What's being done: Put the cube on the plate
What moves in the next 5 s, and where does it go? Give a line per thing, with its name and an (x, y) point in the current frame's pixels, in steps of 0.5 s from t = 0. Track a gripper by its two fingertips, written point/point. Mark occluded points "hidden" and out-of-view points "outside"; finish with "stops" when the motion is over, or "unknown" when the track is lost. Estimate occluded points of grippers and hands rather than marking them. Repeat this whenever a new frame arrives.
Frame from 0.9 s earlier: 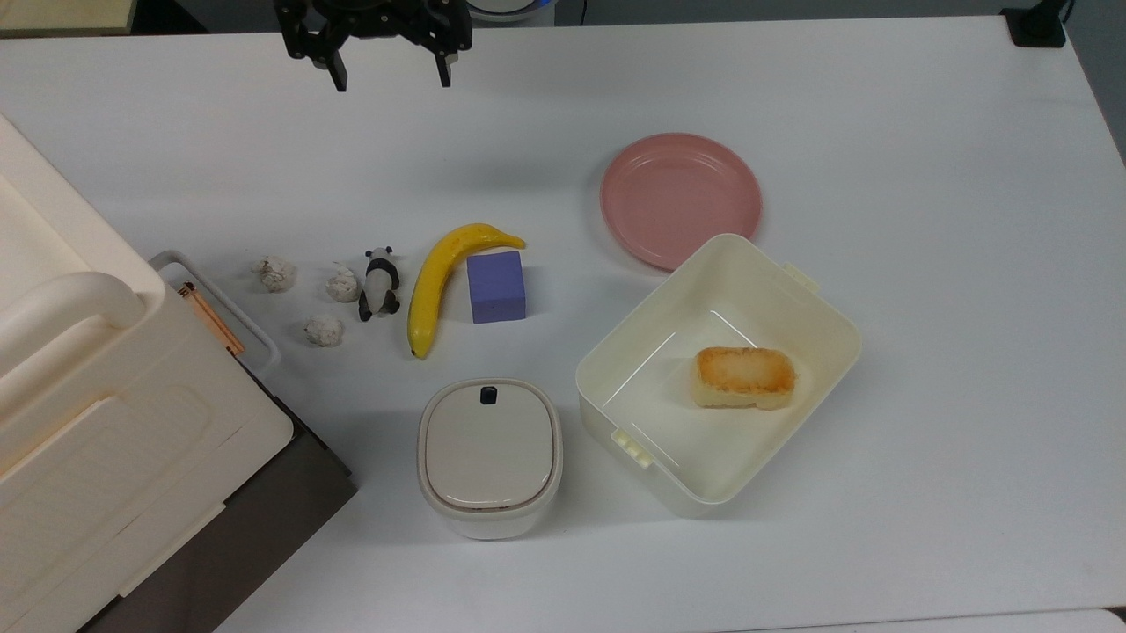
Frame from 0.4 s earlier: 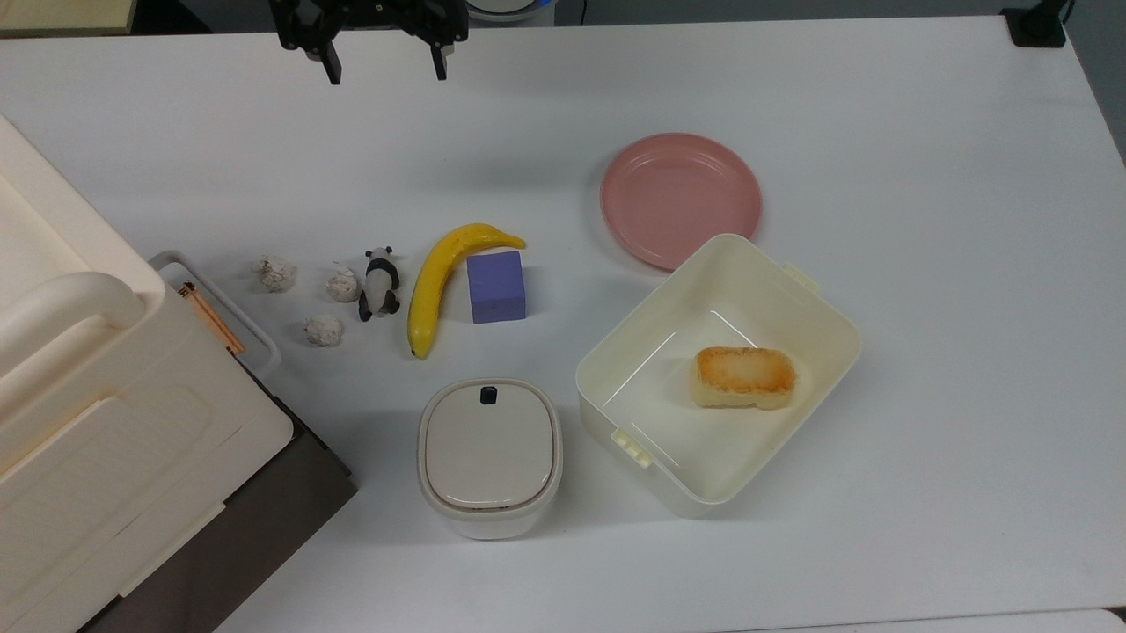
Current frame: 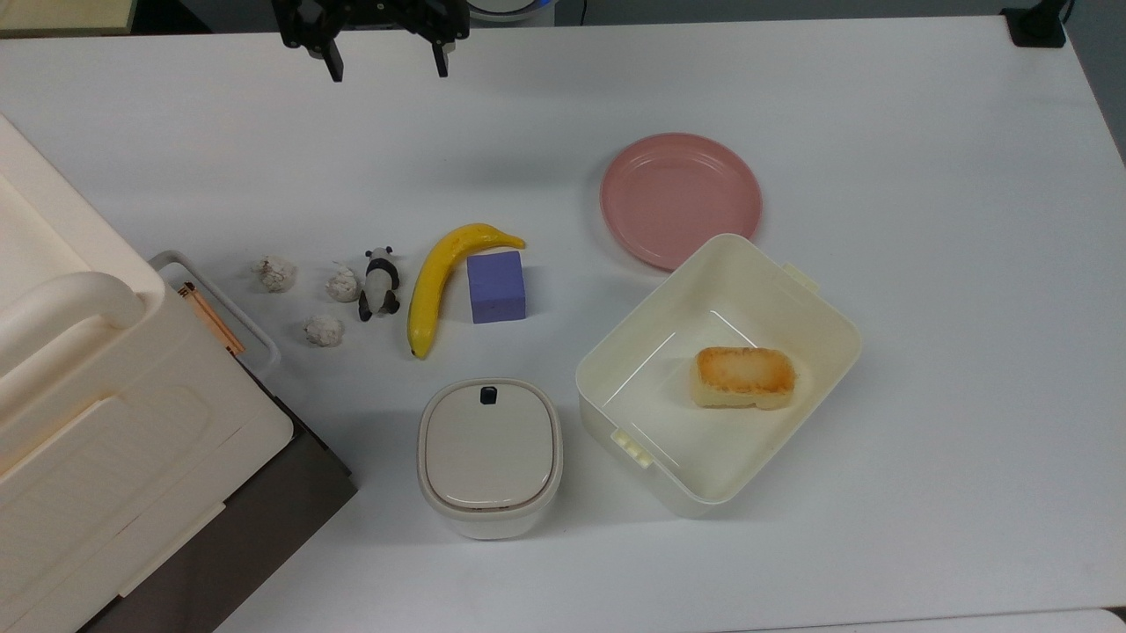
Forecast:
purple cube: (496, 287) (496, 287) (496, 287) (496, 287) (496, 287) (496, 287) (496, 287) (496, 287) (498, 287) (507, 287) (528, 266)
black two-finger gripper: (338, 81)/(443, 76) (341, 81)/(447, 76) (341, 79)/(447, 76) (343, 77)/(449, 74) (345, 81)/(450, 78) (355, 102)/(459, 97) (380, 165)/(478, 158) (428, 268)/(515, 258) (465, 298)/(541, 286) (480, 296)/(537, 285) (501, 275)/(557, 264)

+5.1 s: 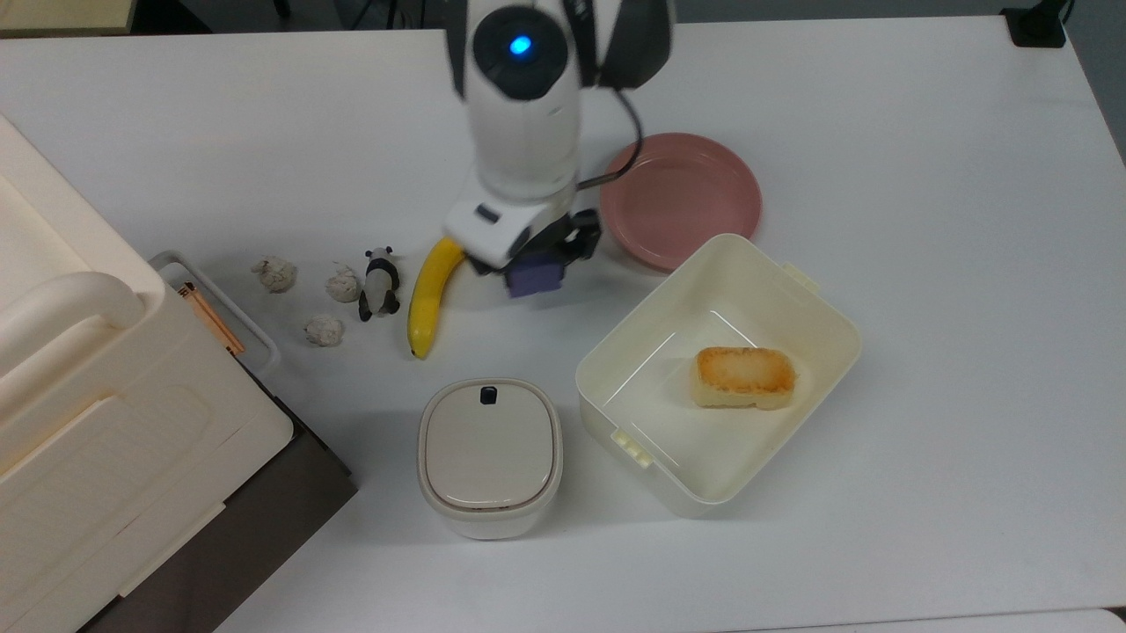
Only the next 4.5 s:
purple cube: (531, 262) (669, 183) (715, 176) (693, 198) (688, 213) stops
black two-finger gripper: (505, 271)/(561, 260) (642, 196)/(699, 174) (688, 192)/(743, 166) (664, 212)/(725, 190) (622, 215)/(705, 209) (485, 184)/(581, 189) (396, 158)/(496, 168) (392, 134)/(492, 141) (360, 103)/(462, 114) (341, 79)/(443, 91)

